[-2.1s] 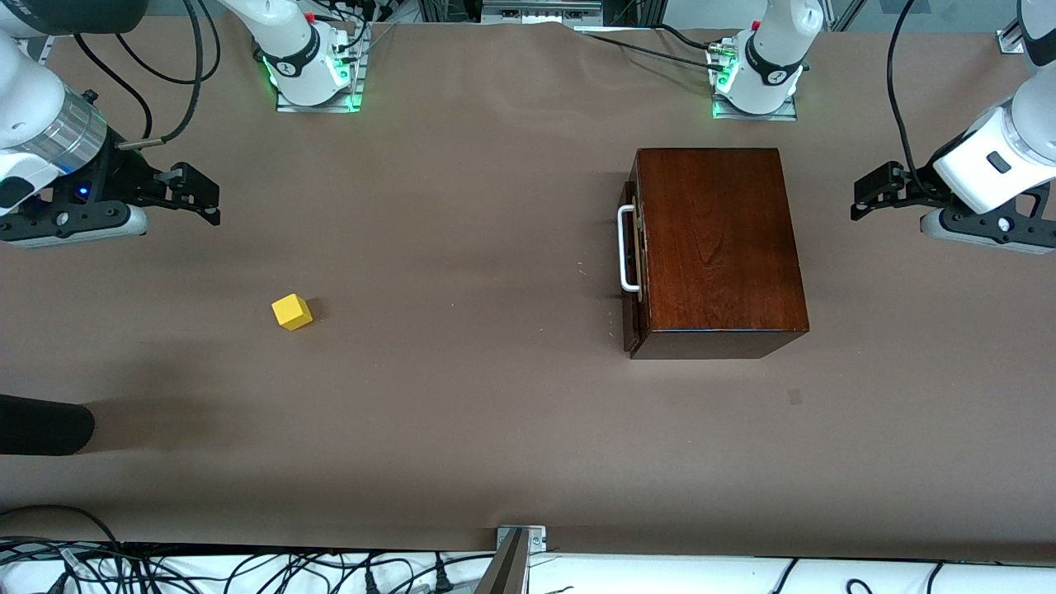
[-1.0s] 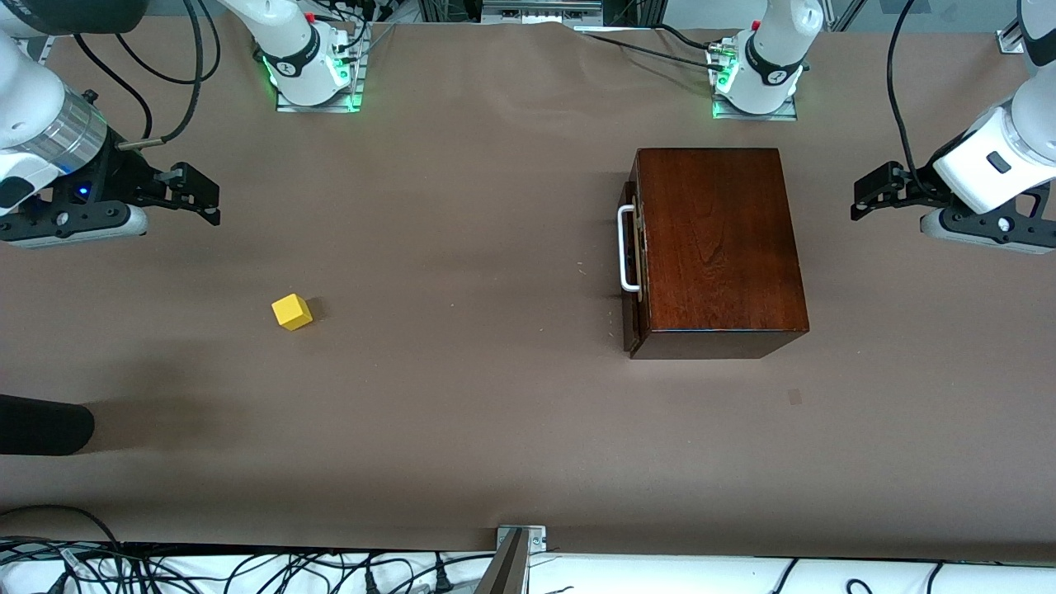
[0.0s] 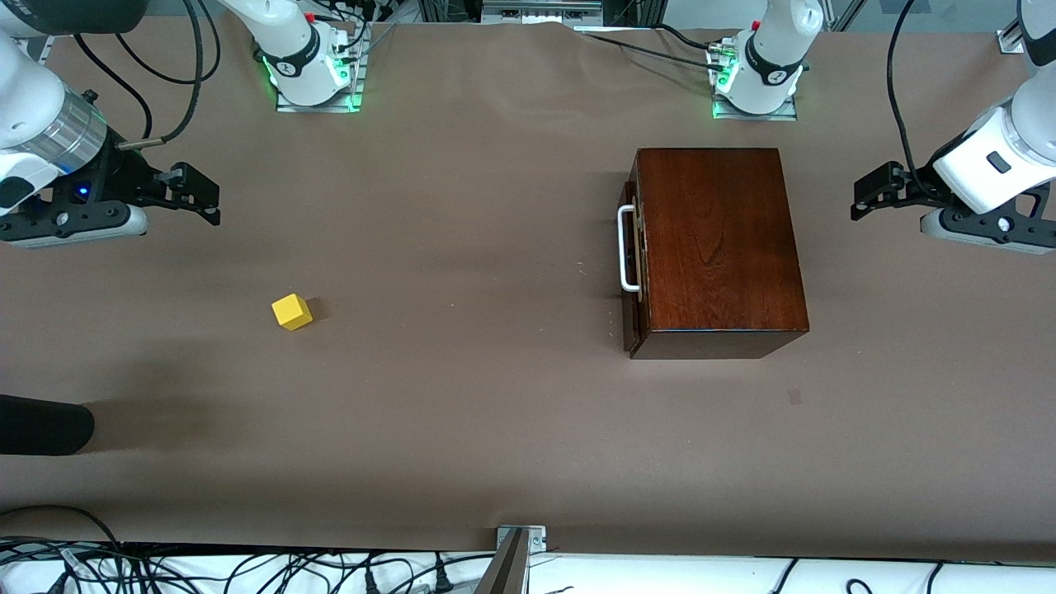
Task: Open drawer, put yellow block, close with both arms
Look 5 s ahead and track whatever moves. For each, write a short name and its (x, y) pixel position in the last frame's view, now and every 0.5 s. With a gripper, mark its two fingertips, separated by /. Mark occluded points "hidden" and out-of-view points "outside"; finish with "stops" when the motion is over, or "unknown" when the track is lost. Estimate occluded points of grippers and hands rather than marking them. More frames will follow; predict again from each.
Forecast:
wooden drawer with white handle: (673, 251) (673, 251) (673, 251) (673, 251) (673, 251) (673, 251) (673, 251) (673, 251) (673, 251) (656, 251) (616, 251)
robot's left gripper: (859, 210)/(924, 221) (822, 187)/(886, 203) (707, 192)/(767, 201) (616, 210)/(671, 209) (586, 224)/(637, 221) (581, 224)/(629, 220) (585, 230)/(632, 226) (581, 235)/(627, 230) (576, 238)/(622, 232) (559, 239)/(605, 234) (517, 234)/(563, 228)
robot's right gripper: (147, 229)/(214, 220) (147, 229)/(214, 220) (147, 229)/(214, 220) (150, 229)/(217, 220) (150, 229)/(218, 220) (149, 229)/(217, 220) (147, 230)/(214, 221) (146, 230)/(214, 221) (143, 240)/(211, 231) (167, 271)/(230, 264) (208, 288)/(264, 277)

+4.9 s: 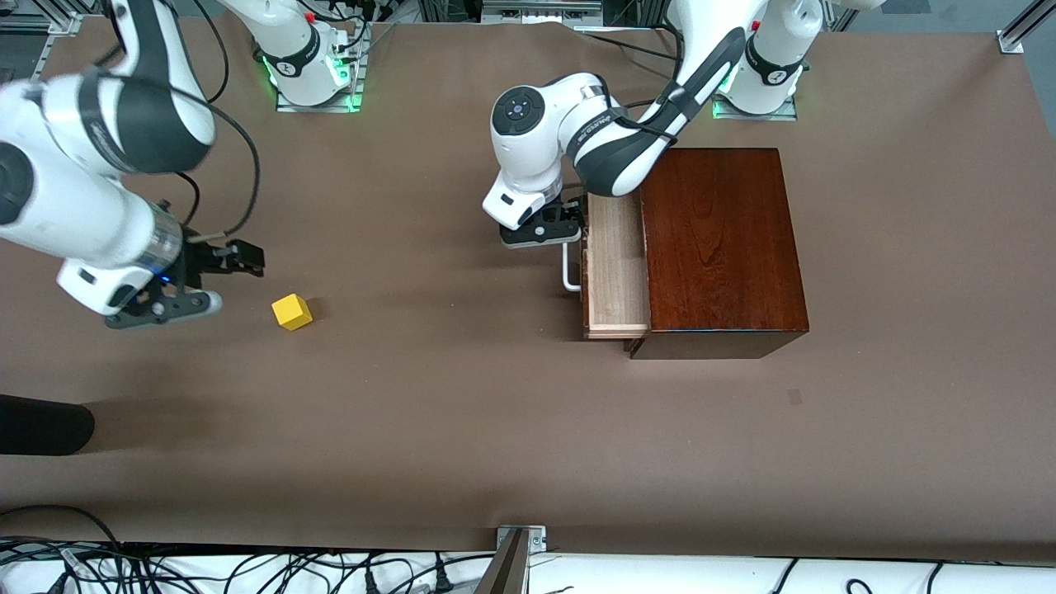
yellow block: (292, 312) (292, 312) (292, 312) (292, 312) (291, 313) (289, 315) (318, 314) (374, 302) (479, 267) (591, 200) (618, 197)
robot's left gripper: (521, 233)/(566, 228) (510, 236)/(556, 230) (560, 204)/(614, 197) (709, 197)/(775, 197) (832, 212)/(897, 216) (841, 199)/(905, 202) (830, 197)/(894, 202) stops
robot's right gripper: (201, 282)/(258, 272) (245, 312)/(293, 298) (250, 319)/(294, 305) (259, 315)/(301, 301) (263, 311)/(303, 298) (274, 311)/(298, 303) (280, 328)/(305, 318) (331, 327)/(356, 309) (459, 274)/(476, 250) (580, 209)/(586, 185) (608, 209)/(611, 186)

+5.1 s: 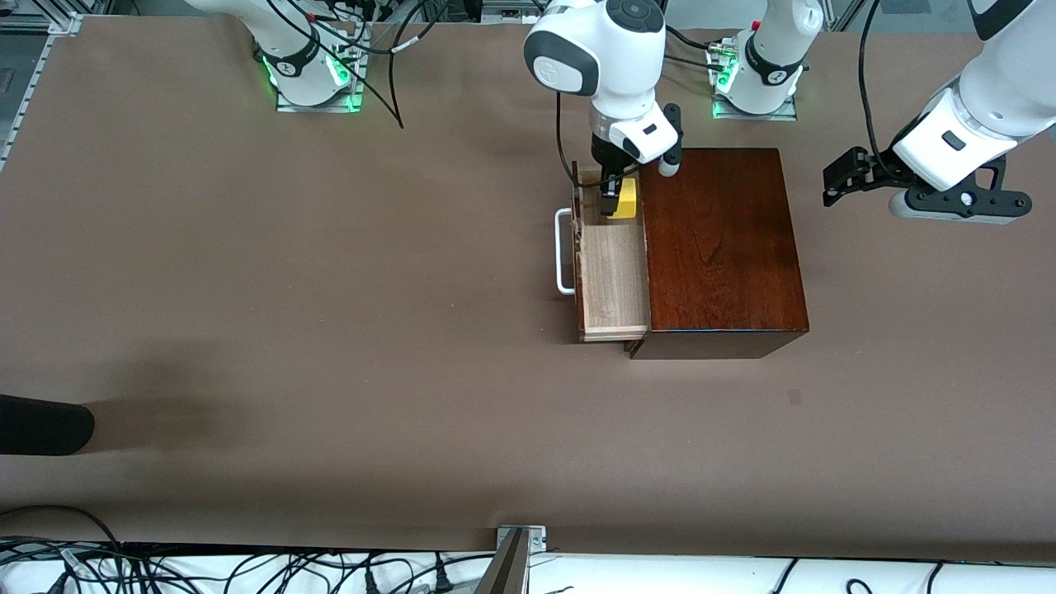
yellow block: (620, 198) (612, 203) (606, 213) stops
robot's left gripper: (830, 196)/(895, 201) (830, 196)/(895, 201) (830, 196)/(895, 201) (830, 196)/(895, 201) (831, 196)/(895, 201) (831, 196)/(895, 201) (815, 171)/(878, 179) (687, 136)/(732, 173) (561, 155)/(590, 201) (539, 197)/(547, 245) (544, 215)/(547, 260)
robot's right gripper: (607, 212)/(609, 189) (600, 217)/(600, 195) (592, 228)/(592, 205) (590, 233)/(589, 211) (592, 241)/(592, 206) (590, 215)/(597, 172) (363, 290)/(414, 238) (170, 290)/(231, 257) (133, 232)/(196, 217) (129, 226)/(193, 217) (121, 232)/(187, 223)

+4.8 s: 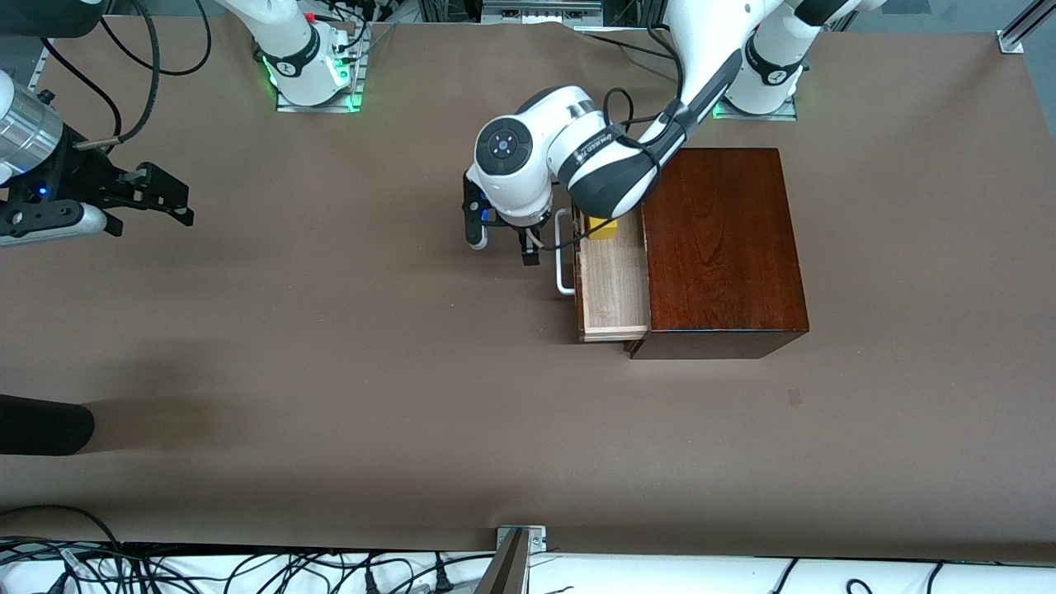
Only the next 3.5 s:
wooden drawer with white handle: (610, 251) (621, 251) (655, 251) (673, 251) stops
robot's left gripper: (533, 208)/(536, 254) (554, 219)/(558, 264) (602, 217)/(608, 264) (614, 220)/(621, 266) (683, 214)/(704, 268) (812, 239)/(859, 288) (844, 217)/(909, 235) (875, 208)/(940, 212)

